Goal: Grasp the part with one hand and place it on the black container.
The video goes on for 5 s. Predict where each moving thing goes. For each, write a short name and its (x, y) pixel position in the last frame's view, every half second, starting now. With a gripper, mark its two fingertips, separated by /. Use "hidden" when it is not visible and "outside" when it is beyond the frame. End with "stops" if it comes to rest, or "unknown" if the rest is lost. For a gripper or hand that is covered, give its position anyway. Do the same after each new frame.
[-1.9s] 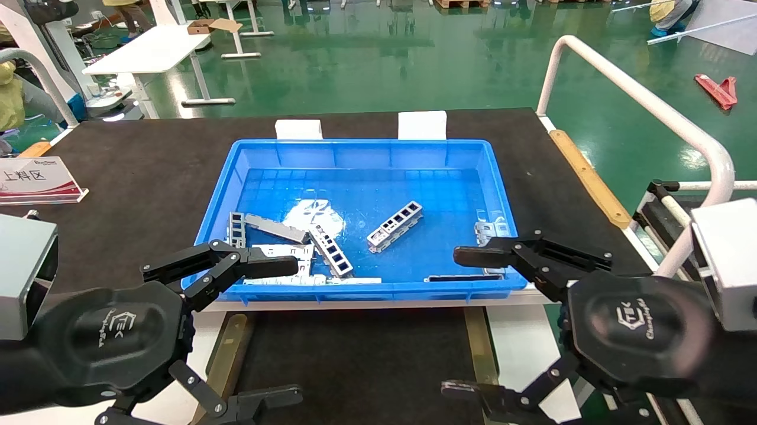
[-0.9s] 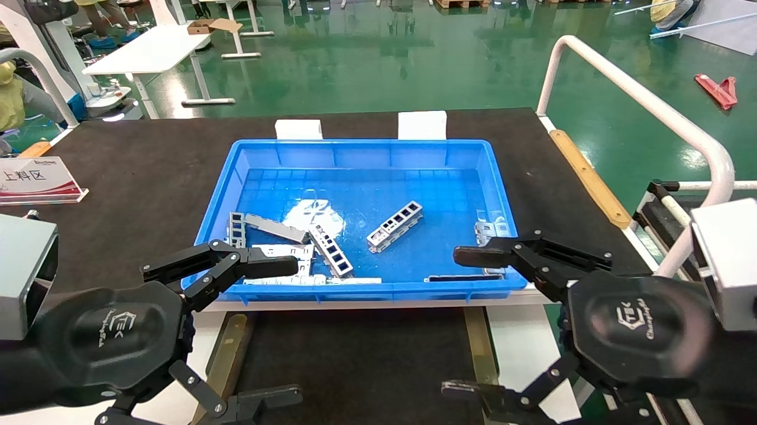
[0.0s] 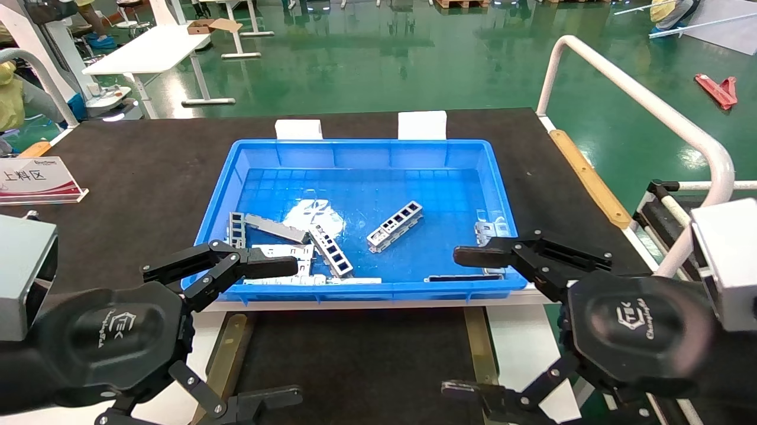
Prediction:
slotted gray metal bracket: (395, 226) (395, 226) (395, 226) (395, 226) (395, 226) (395, 226) (395, 226) (395, 226) (395, 226) (396, 205) (396, 185)
robot's left gripper: (255, 379)/(261, 271) (286, 351)/(282, 259) (340, 285)/(324, 221) (377, 241)/(354, 195) (401, 215)/(375, 178) (403, 224)/(377, 190) (396, 241)/(370, 209) (386, 241)/(359, 211) (383, 242)/(361, 218) (380, 232)/(368, 221) (375, 203)/(369, 197)
robot's right gripper: (459, 371)/(465, 269) (459, 371)/(465, 269) (459, 371)/(465, 269) (459, 371)/(465, 269) (459, 371)/(465, 269) (459, 371)/(465, 269) (459, 371)/(465, 269) (459, 370)/(464, 269) (451, 358)/(457, 276) (443, 333)/(446, 294) (441, 318)/(442, 308)

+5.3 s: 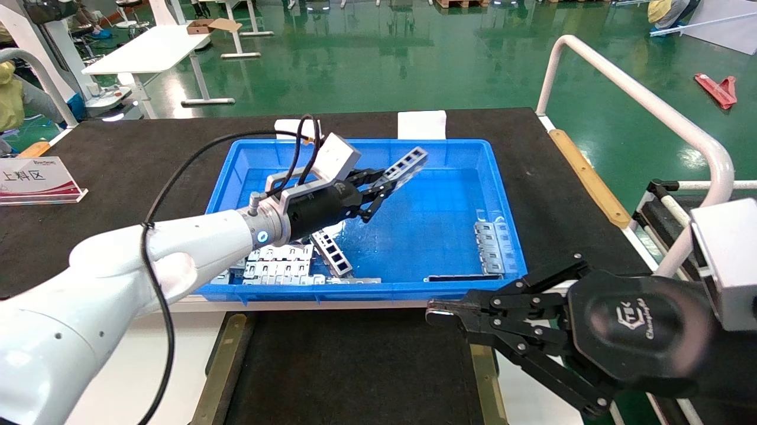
slotted gray metal bracket: (396, 172) (446, 188) (445, 253) (418, 335) (399, 388) (394, 381) (392, 364) (383, 351) (377, 352) (382, 353) (387, 355)
robot's left gripper: (388, 183)/(382, 177) (415, 197)/(409, 188) (404, 261)/(400, 250) (372, 351)/(368, 340) (374, 408)/(369, 398) (378, 391)/(371, 386) (379, 371)/(371, 369) (372, 362)/(365, 362) (371, 361)/(364, 362) (376, 365)/(369, 367) (386, 357)/(373, 359)

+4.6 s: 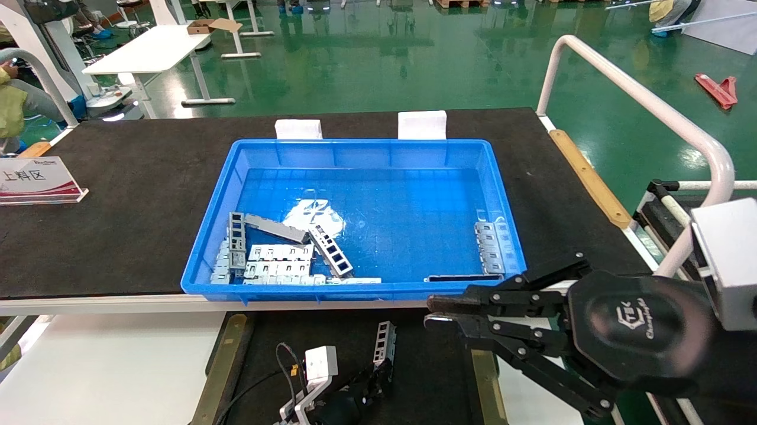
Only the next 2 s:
robot's left gripper: (378, 365)/(370, 367) (389, 354)/(373, 355) (394, 345)/(364, 339) (388, 369)/(352, 350) (351, 392)/(318, 363)
robot's right gripper: (441, 316)/(442, 309) (442, 329)/(445, 298) (449, 353)/(455, 279) (458, 368)/(463, 270) (459, 371)/(465, 269)

